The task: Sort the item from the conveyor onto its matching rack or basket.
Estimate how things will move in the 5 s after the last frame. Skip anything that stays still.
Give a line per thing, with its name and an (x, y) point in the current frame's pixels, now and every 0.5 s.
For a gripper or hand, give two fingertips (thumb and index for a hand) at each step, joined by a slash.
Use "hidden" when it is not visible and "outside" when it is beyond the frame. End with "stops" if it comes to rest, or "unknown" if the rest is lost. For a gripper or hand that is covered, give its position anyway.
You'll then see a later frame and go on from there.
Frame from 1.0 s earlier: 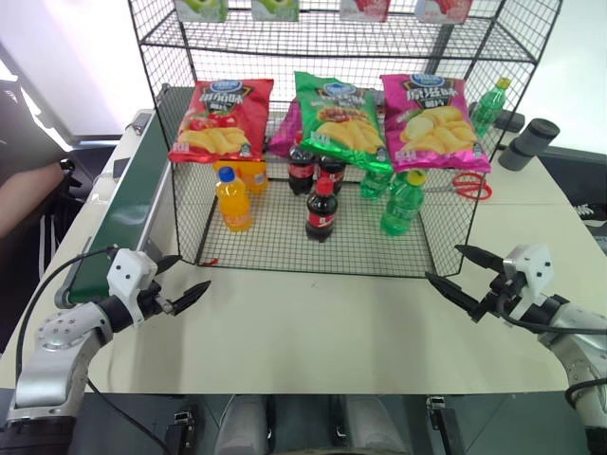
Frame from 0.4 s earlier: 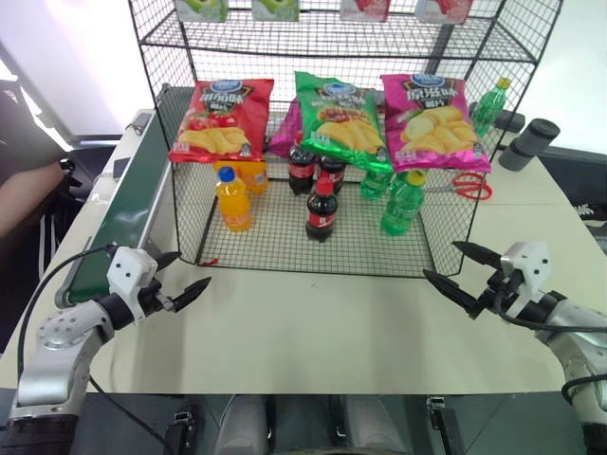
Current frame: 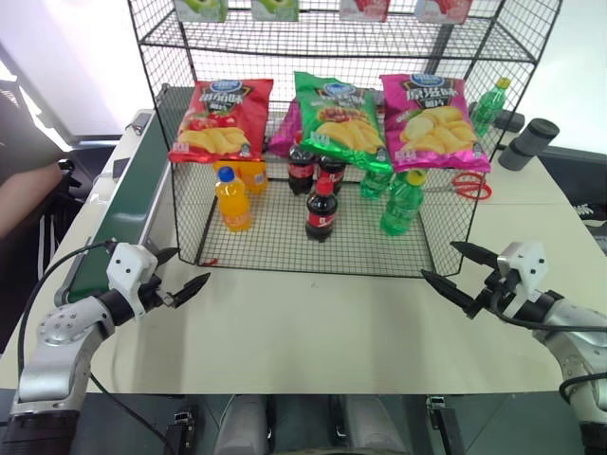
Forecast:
cola bottle with red cap: (322, 210) (322, 210) (322, 210) (322, 210) (231, 180) (77, 49) (166, 69) (162, 87) (150, 108) (136, 132) (121, 157)
left gripper: (180, 248)/(211, 273) (180, 248)/(211, 273) (181, 248)/(211, 272) (183, 246)/(213, 270) (184, 243)/(214, 267) (168, 238)/(201, 258) (107, 219)/(149, 227) (85, 228)/(131, 228) (96, 227)/(142, 226) (96, 232)/(141, 230) (94, 236)/(139, 233)
right gripper: (451, 243)/(420, 270) (448, 241)/(418, 268) (442, 243)/(414, 270) (439, 244)/(411, 271) (436, 242)/(408, 269) (431, 241)/(403, 269) (409, 240)/(381, 269) (354, 246)/(330, 282) (330, 258)/(308, 297) (324, 258)/(303, 298) (320, 258)/(300, 298)
human hand: outside outside (254, 180)/(274, 190) (316, 173)/(342, 175) (259, 196)/(274, 163) outside (151, 31)/(170, 26) (136, 16)/(160, 18) outside outside outside

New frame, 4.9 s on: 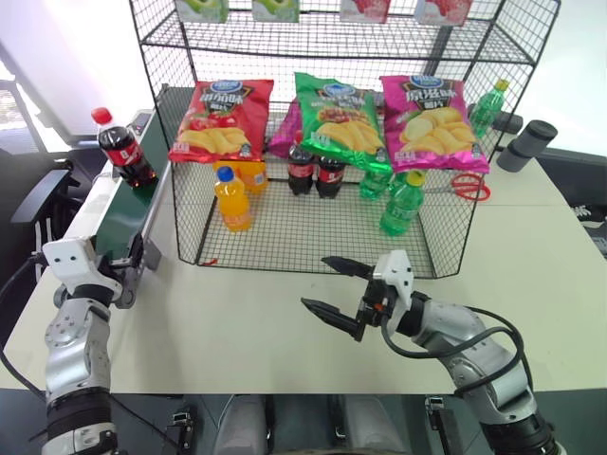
cola bottle with red cap: (124, 151) (106, 185) (88, 219) (112, 233) (198, 243) (283, 254) (315, 260) (319, 233) (318, 213) (320, 208) (322, 210)
left gripper: (96, 236)/(140, 233) (88, 235)/(131, 231) (81, 234)/(121, 229) (111, 233)/(147, 236) (202, 241)/(224, 260) (294, 249)/(302, 283) (330, 250)/(329, 296) (252, 239)/(272, 274) (225, 241)/(251, 271) (219, 240)/(245, 270) (210, 239)/(237, 267)
right gripper: (321, 259)/(301, 299) (318, 257)/(298, 298) (316, 256)/(296, 297) (316, 252)/(295, 293) (317, 245)/(294, 285) (319, 237)/(293, 276) (315, 237)/(289, 273) (324, 214)/(297, 237) (325, 198)/(298, 213) (349, 200)/(322, 217) (386, 212)/(358, 235)

